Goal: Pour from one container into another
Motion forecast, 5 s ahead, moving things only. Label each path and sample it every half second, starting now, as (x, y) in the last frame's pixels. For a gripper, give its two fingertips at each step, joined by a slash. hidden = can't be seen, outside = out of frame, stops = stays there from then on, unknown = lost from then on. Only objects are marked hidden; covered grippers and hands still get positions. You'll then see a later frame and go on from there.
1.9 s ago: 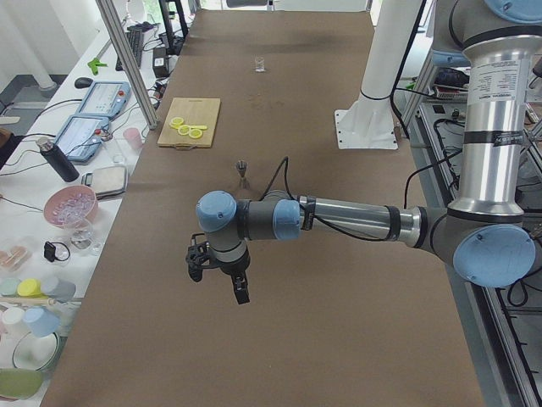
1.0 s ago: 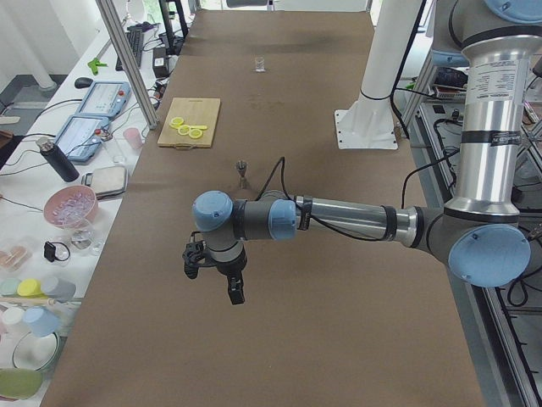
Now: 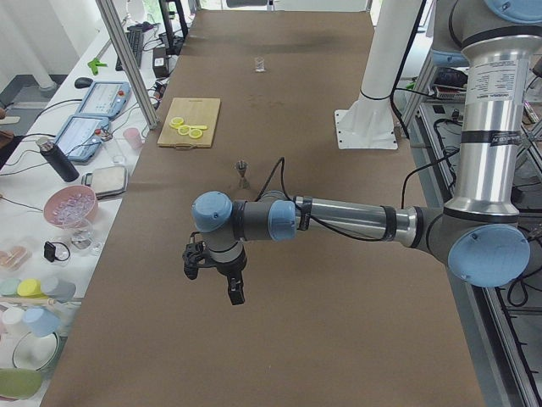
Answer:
robot's left gripper: (241, 300)/(240, 271) (241, 297)/(240, 268) (239, 295)/(239, 266) (239, 294)/(239, 265) (238, 290)/(239, 262) (237, 283)/(238, 255) (235, 273)/(236, 245) (230, 260)/(232, 233) (232, 211)/(228, 187) (245, 178)/(238, 157) (253, 162)/(245, 143)
robot's right gripper: (274, 8)/(273, 1) (273, 8)/(273, 1) (273, 8)/(272, 1) (268, 6)/outside (258, 7)/(253, 0) (251, 15)/(243, 9) (250, 17)/(240, 12) (255, 22)/(243, 18) (264, 31)/(251, 28) (268, 35)/(254, 33) (266, 36)/(252, 34)

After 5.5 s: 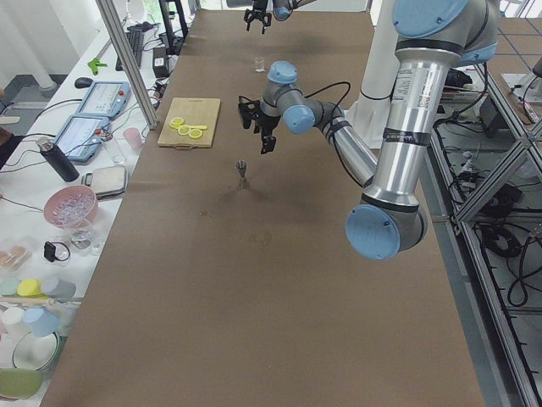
robot's left gripper: (265, 154)/(259, 135) (279, 159)/(276, 142) (279, 165)/(276, 149) (270, 177)/(267, 160) (263, 183)/(260, 166) (258, 182)/(256, 166) (253, 182)/(251, 166) (246, 182)/(245, 168) (241, 181)/(240, 169) (238, 180)/(237, 170) (237, 175)/(236, 171)
robot's right gripper: (264, 37)/(251, 34) (268, 36)/(253, 33) (273, 38)/(259, 37) (274, 44)/(259, 44) (275, 51)/(260, 50) (273, 54)/(258, 54) (272, 59)/(257, 59) (271, 63)/(257, 62) (270, 65)/(255, 64) stops

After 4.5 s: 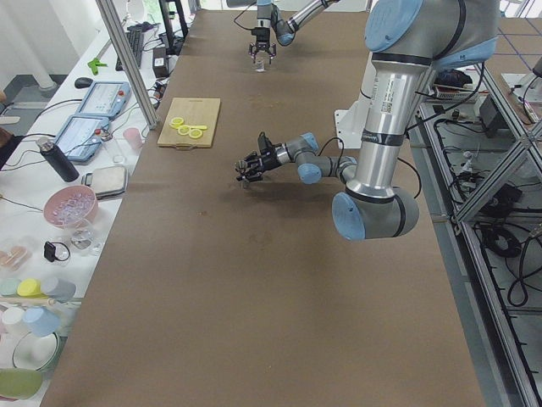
steel jigger: (242, 174) (237, 164) (232, 154) (226, 139) (221, 112) (230, 107) (238, 97) (246, 84) (263, 81) (271, 83) (267, 85)
small clear glass beaker: (260, 64) (260, 64) (260, 64) (260, 64) (260, 64) (260, 64) (260, 64) (260, 64) (258, 60) (255, 57) (255, 55)
robot's left gripper: (238, 179)/(237, 170) (236, 174)/(236, 170) (227, 162)/(228, 158) (218, 139)/(220, 136) (215, 116)/(218, 114) (224, 111)/(227, 110) (234, 105)/(237, 102) (242, 88)/(245, 86) (260, 80)/(264, 79) (268, 86)/(272, 86) (264, 86)/(268, 85)
robot's right gripper: (271, 67)/(257, 66) (270, 68)/(256, 67) (269, 69)/(256, 68) (268, 70)/(256, 68) (268, 70)/(256, 69) (268, 70)/(257, 69) (267, 71)/(258, 70) (266, 71)/(258, 70) (265, 69)/(257, 68) (262, 64)/(253, 63) (259, 60)/(250, 59)

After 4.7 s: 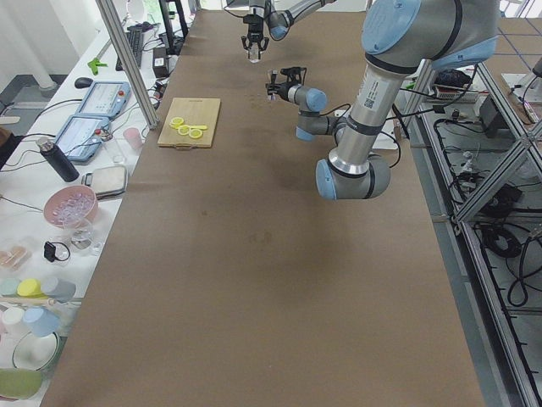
steel jigger: (272, 85) (264, 85) (255, 85) (247, 88) stops
robot's left gripper: (268, 87)/(272, 86) (263, 85)/(267, 84) (253, 86)/(256, 85) (243, 89)/(246, 89) stops

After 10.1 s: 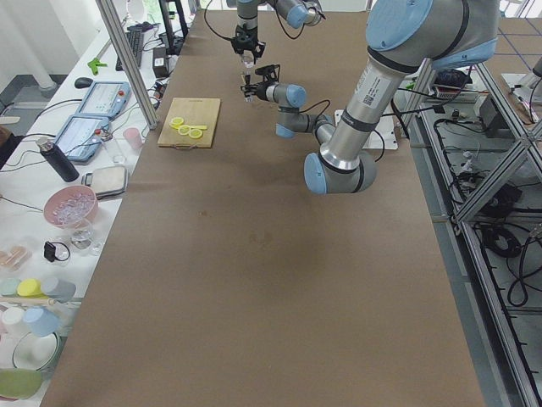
steel jigger: (247, 86) (247, 86) (247, 86) (247, 87) (247, 87) (247, 87) (247, 87) (247, 88) (247, 89) (243, 88) (235, 86)
small clear glass beaker: (248, 60) (249, 60) (249, 59) (247, 61) (246, 64) (244, 64) (243, 61) (241, 54) (240, 48) stops
robot's left gripper: (243, 89)/(247, 87) (243, 88)/(247, 87) (243, 89)/(247, 87) (243, 89)/(247, 88) (243, 89)/(247, 88) (243, 89)/(246, 88) (243, 89)/(246, 88) (243, 89)/(246, 88) (243, 90)/(246, 88) (239, 93)/(243, 91) (231, 87)/(234, 86)
robot's right gripper: (256, 66)/(246, 64) (258, 63)/(247, 61) (258, 63)/(247, 62) (257, 66)/(246, 65) (254, 68)/(244, 66) (253, 68)/(243, 66) (252, 66)/(241, 64) (249, 57)/(239, 55) (248, 54)/(238, 52) (245, 50)/(235, 48) (244, 52)/(235, 49)

